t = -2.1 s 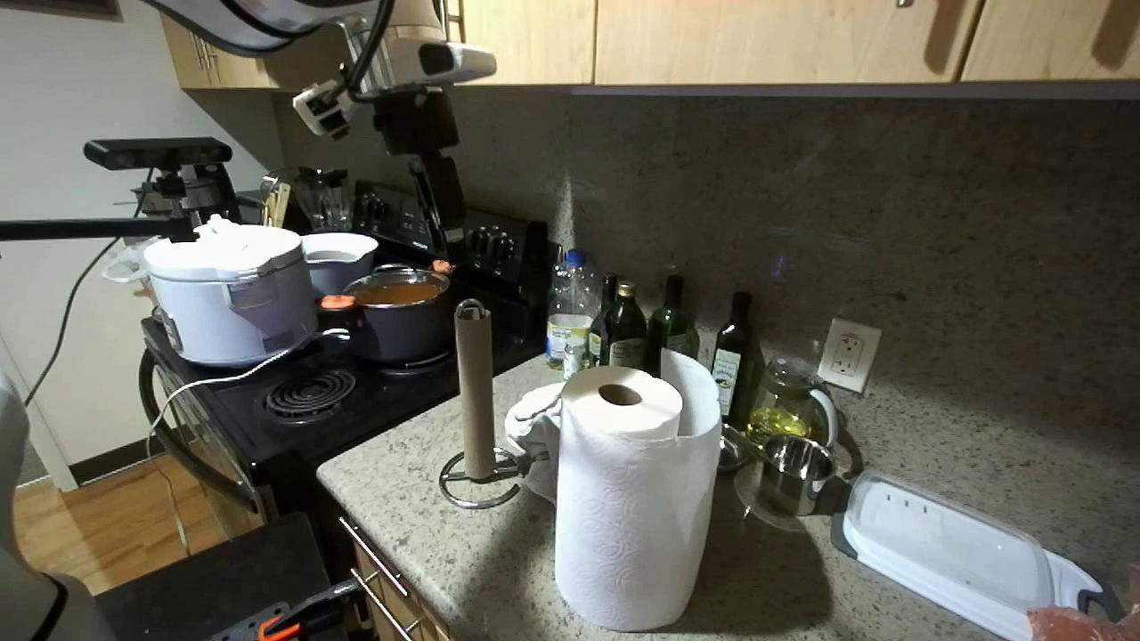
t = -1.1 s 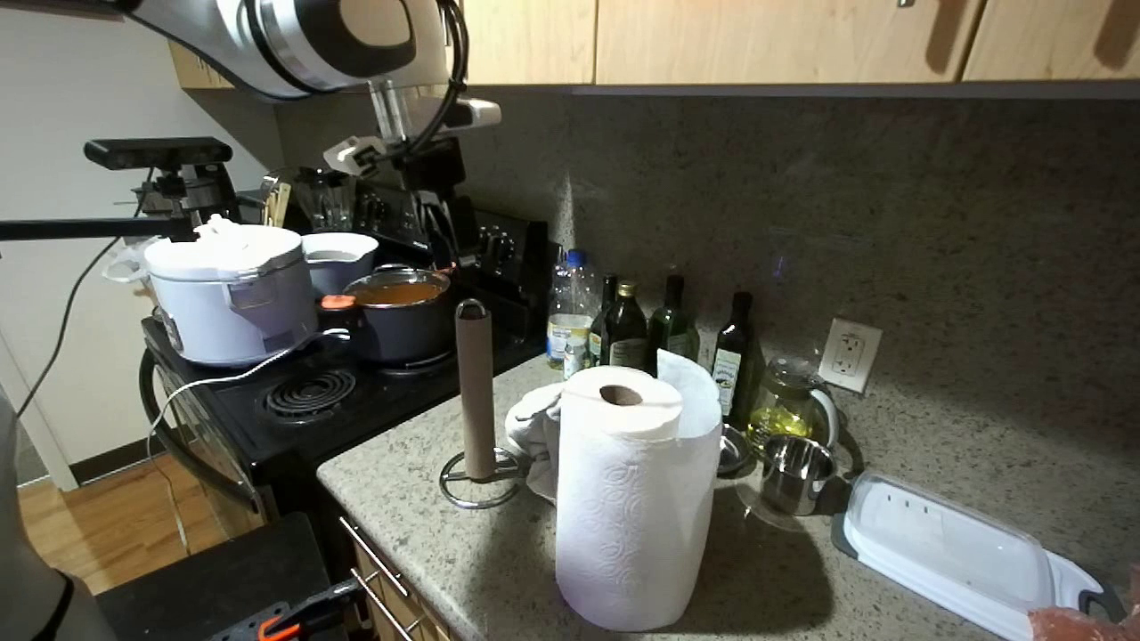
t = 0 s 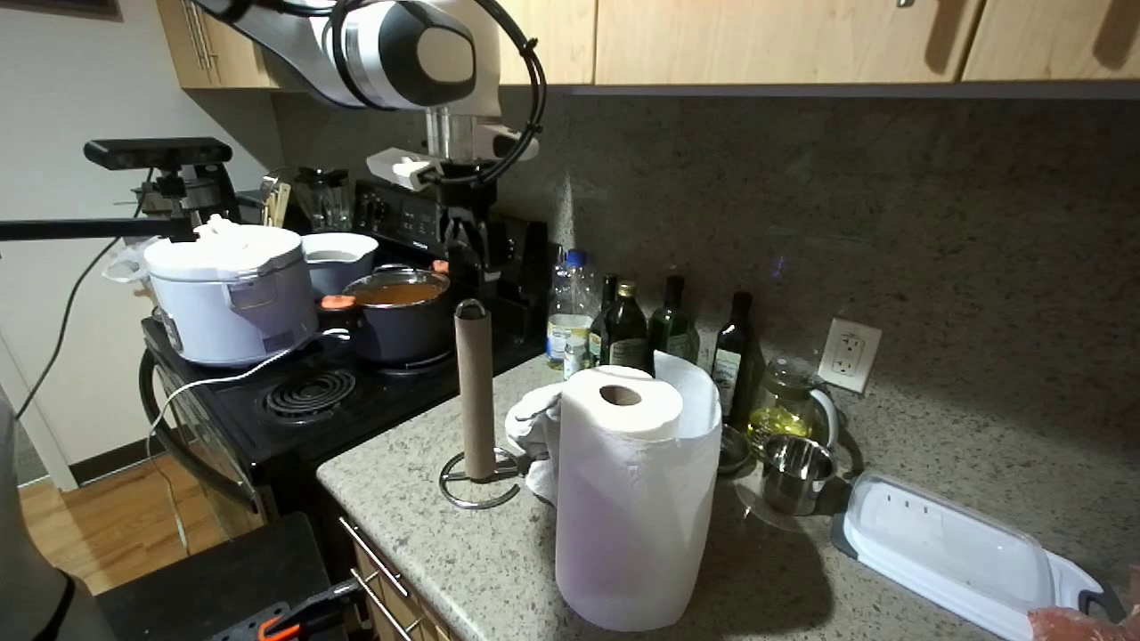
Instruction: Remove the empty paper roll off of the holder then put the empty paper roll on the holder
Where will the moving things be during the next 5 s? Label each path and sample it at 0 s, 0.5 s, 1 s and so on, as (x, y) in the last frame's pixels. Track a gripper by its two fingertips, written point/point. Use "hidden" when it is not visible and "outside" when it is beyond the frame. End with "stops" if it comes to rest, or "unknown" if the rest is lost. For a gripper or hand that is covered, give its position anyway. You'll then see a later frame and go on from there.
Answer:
empty brown cardboard roll: (476, 392) (476, 392) (476, 392) (476, 392) (476, 392) (479, 389) (481, 383) (493, 357) (505, 324) (511, 288) (511, 254)
metal paper towel holder: (477, 408) (477, 408) (477, 408) (477, 408) (477, 408) (481, 408) (483, 408) (495, 405) (505, 405) stops
gripper: (489, 295)/(459, 277) (483, 305)/(450, 287) (484, 321)/(449, 303) (480, 335)/(447, 318) (475, 339)/(454, 328) (483, 332)/(465, 322) (483, 323)/(468, 315) (494, 296)/(478, 290) (511, 254)/(493, 251) (521, 210)/(504, 210) (522, 167)/(507, 169)

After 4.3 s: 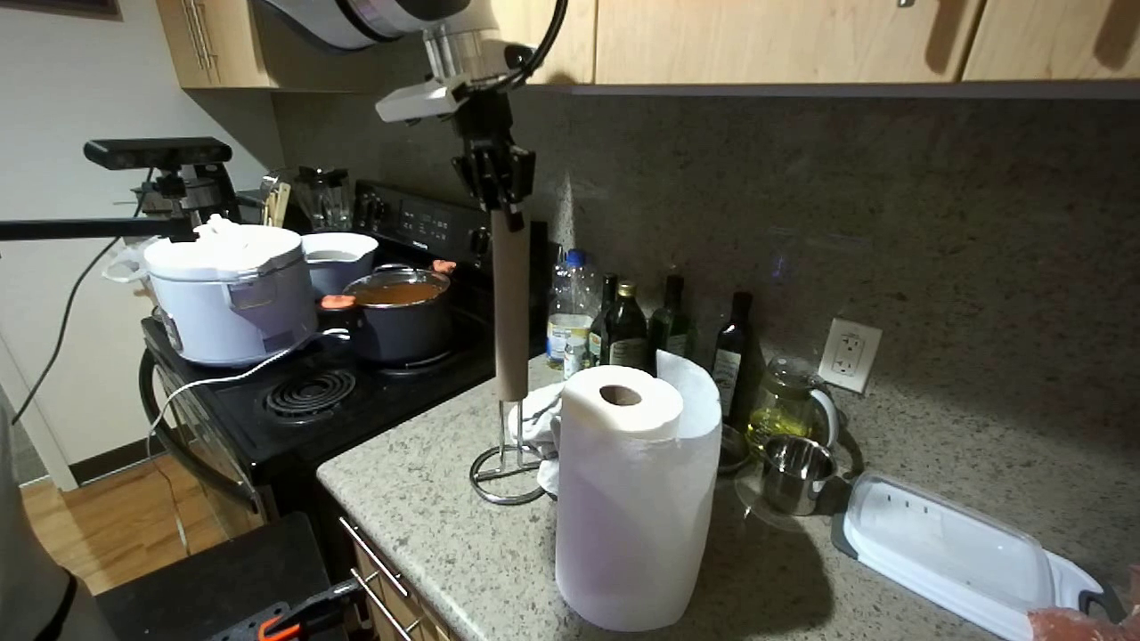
empty brown cardboard roll: (511, 304) (511, 270) (511, 235) (510, 202) (503, 177) (486, 169) (461, 189) (437, 233) (426, 265) stops
gripper: (518, 229)/(500, 228) (524, 187)/(506, 188) (517, 149)/(505, 151) (512, 111)/(497, 116) (494, 83)/(481, 89) (477, 73)/(468, 77) (460, 95)/(450, 96) (443, 152)/(433, 152) (433, 190)/(424, 189) stops

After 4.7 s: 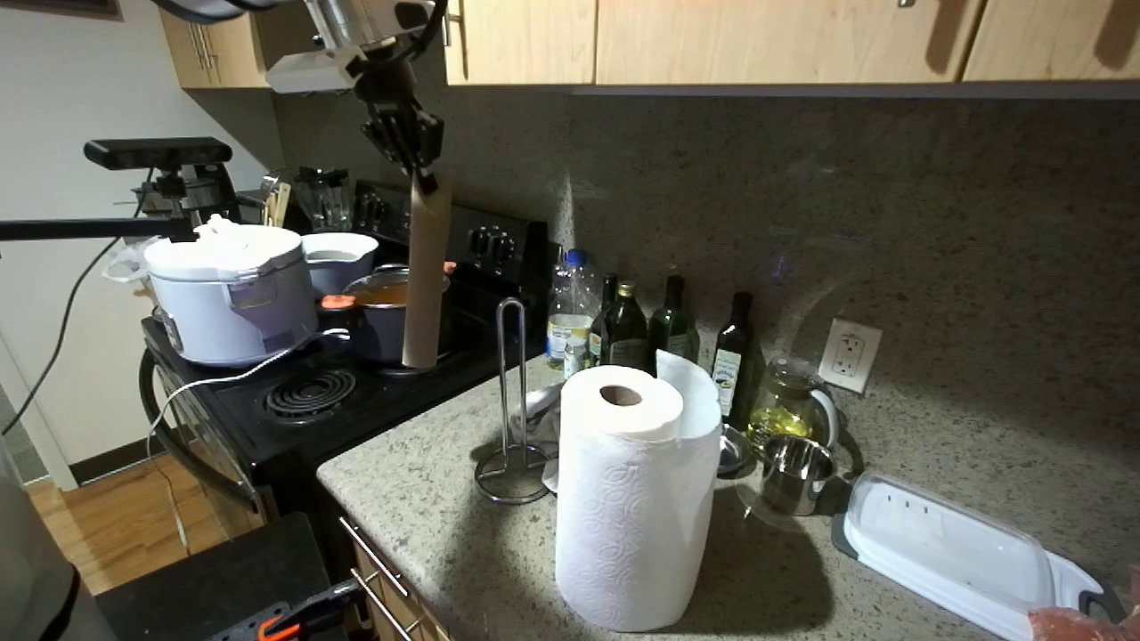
empty brown cardboard roll: (426, 271) (425, 275) (424, 280) (419, 290) (404, 310) (402, 325) (423, 332) (440, 343) (455, 359) stops
gripper: (432, 190)/(425, 189) (433, 191)/(425, 190) (436, 193)/(423, 192) (434, 218)/(419, 215) (413, 244)/(397, 241) (405, 260)/(389, 257) (429, 267)/(412, 265) (439, 278)/(419, 276) (441, 287)/(420, 284) (440, 289)/(417, 286) (425, 267)/(398, 266)

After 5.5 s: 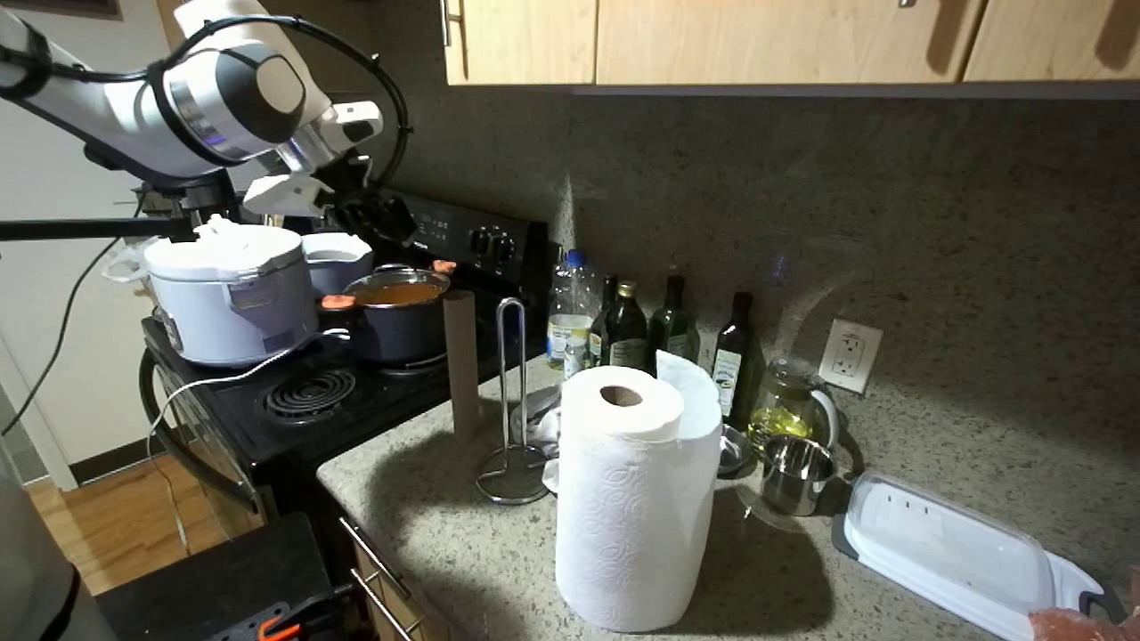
gripper: (415, 254)/(385, 252) (409, 232)/(371, 232) (397, 220)/(362, 222) (392, 225)/(358, 223) (412, 233)/(380, 227) (432, 255)/(399, 243) (441, 277)/(406, 263) (449, 286)/(419, 273) (458, 278)/(434, 267) (472, 284)/(449, 272) (473, 293)/(452, 281)

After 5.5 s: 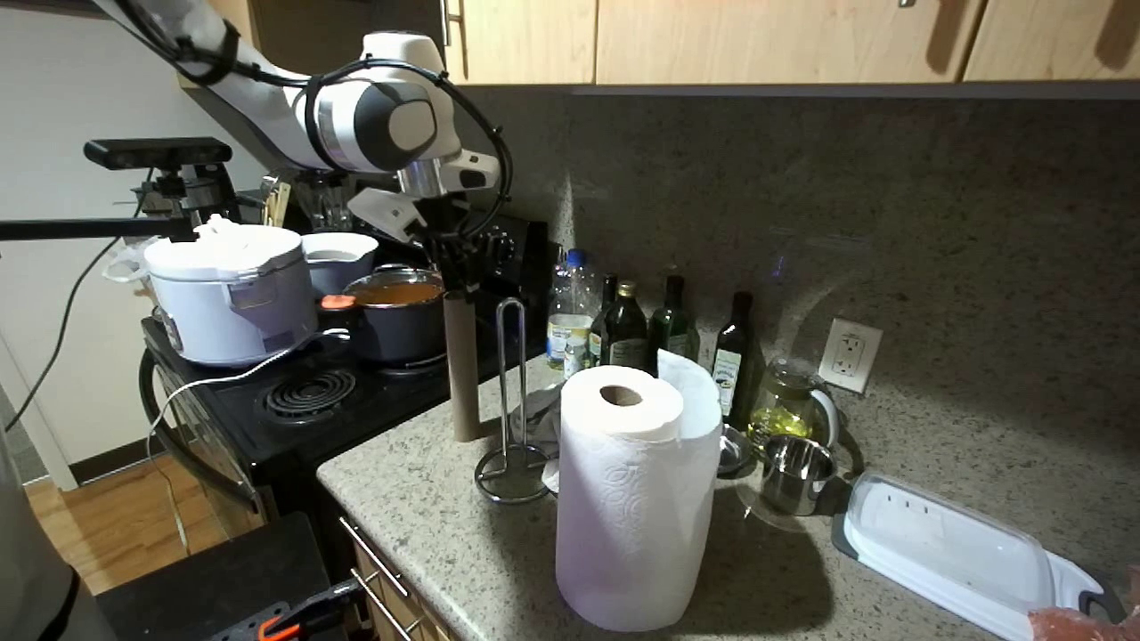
empty brown cardboard roll: (461, 365) (461, 365) (461, 355) (460, 341) (461, 306) (457, 278) (451, 247) (454, 219) (453, 193) (447, 171) (440, 158)
gripper: (474, 300)/(454, 288) (474, 301)/(459, 292) (467, 299)/(467, 299) (468, 280)/(468, 280) (458, 237)/(458, 236) (447, 200)/(447, 200) (432, 164)/(431, 164) (426, 131)/(426, 131) (417, 102)/(417, 102) (404, 73)/(403, 73) (393, 52)/(392, 53)

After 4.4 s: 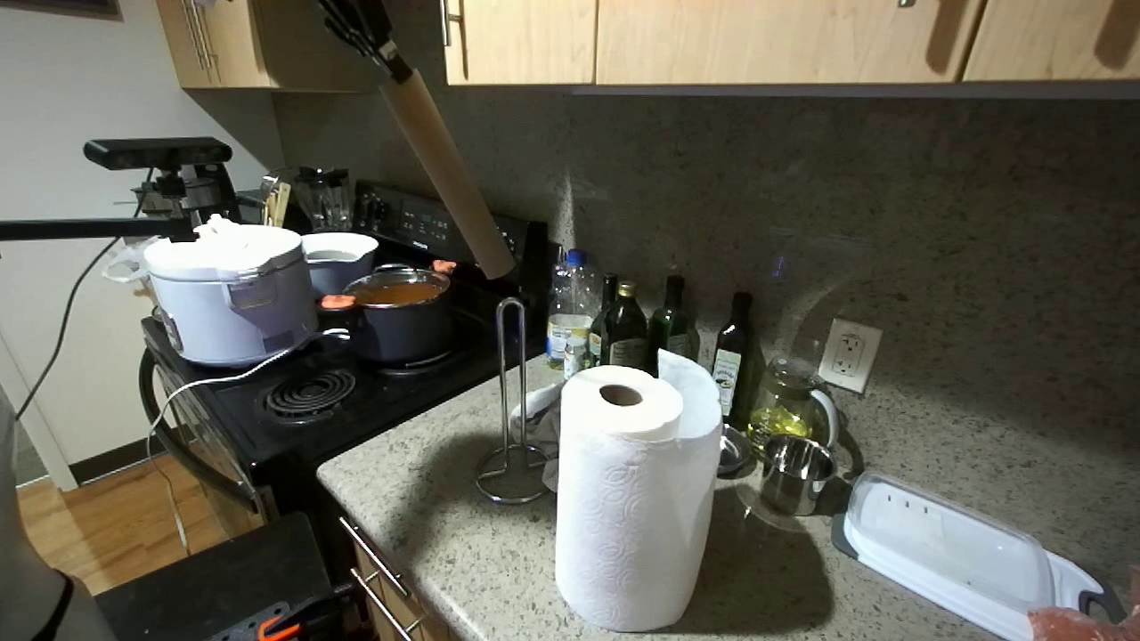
empty brown cardboard roll: (449, 174) (439, 159) (450, 157) (457, 166) (456, 174) (460, 188) (461, 196) (468, 201) (477, 215) (476, 229) (476, 239)
gripper: (408, 78)/(408, 79) (392, 55)/(392, 55) (406, 51)/(405, 51) (414, 56)/(414, 56) (418, 65)/(418, 65) (426, 80)/(426, 80) (432, 89)/(432, 89) (441, 93)/(441, 93) (455, 111)/(455, 111) (448, 133)/(448, 133) (442, 143)/(441, 143)

